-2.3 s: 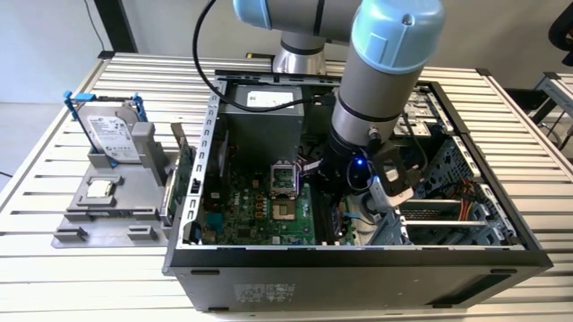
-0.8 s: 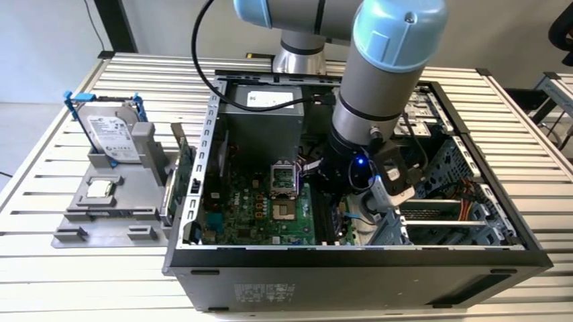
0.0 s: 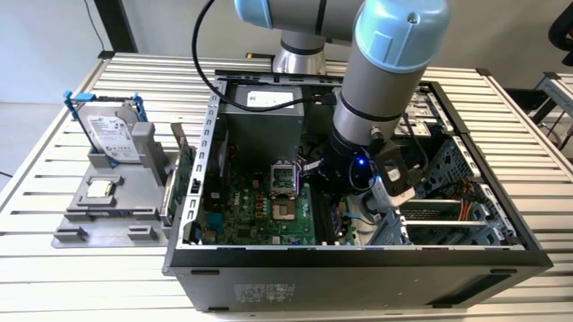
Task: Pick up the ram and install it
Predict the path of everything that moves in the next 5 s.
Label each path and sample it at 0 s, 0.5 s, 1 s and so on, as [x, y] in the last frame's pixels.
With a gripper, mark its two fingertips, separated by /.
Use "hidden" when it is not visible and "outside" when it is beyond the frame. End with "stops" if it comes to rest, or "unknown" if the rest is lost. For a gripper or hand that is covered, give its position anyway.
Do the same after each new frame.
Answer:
gripper: [333, 202]/[333, 202] [334, 202]/[334, 202] [334, 202]/[334, 202] [333, 203]/[333, 203] [333, 203]/[333, 203] [333, 203]/[333, 203] [333, 203]/[333, 203] [333, 203]/[333, 203] [332, 205]/[332, 205] [332, 205]/[332, 205] [358, 202]/[310, 201]

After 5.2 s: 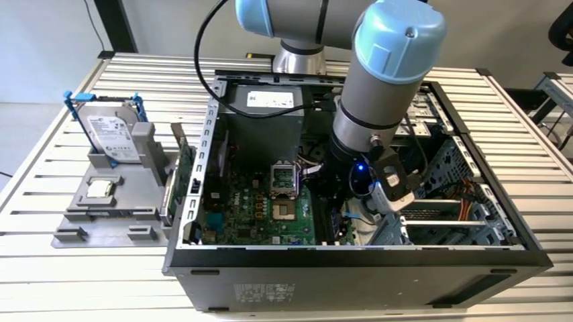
gripper: [358, 202]/[310, 201] [361, 195]/[311, 194] [365, 187]/[313, 186] [340, 190]/[336, 190] stops

